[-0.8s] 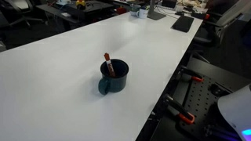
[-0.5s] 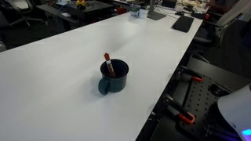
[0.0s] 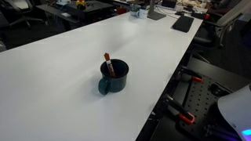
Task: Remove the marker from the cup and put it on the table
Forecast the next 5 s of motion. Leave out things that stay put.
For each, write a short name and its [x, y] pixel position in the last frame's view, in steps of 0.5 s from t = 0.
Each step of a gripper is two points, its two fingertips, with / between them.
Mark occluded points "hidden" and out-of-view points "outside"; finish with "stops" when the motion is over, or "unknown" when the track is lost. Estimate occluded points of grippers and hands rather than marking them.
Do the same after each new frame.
gripper: outside outside outside [151, 7]/[147, 7] [150, 8]/[146, 8] [142, 20]/[139, 22] [133, 30]/[131, 33] [132, 33]/[130, 37] [115, 45]/[112, 52] [115, 45]/[112, 52] [109, 51]/[106, 60]

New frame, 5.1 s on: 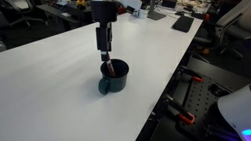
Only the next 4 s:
brown marker: [111, 69] [111, 69] [110, 66] [108, 63] [107, 61] [92, 36] [87, 24] [96, 35] [105, 51]
gripper: [109, 51]/[106, 60] [108, 52]/[106, 60] [108, 57]/[107, 60] [108, 58]/[108, 60] [104, 51]/[103, 52] [88, 21]/[87, 22] [84, 9]/[82, 10] [95, 25]/[93, 26] [105, 44]/[103, 46]

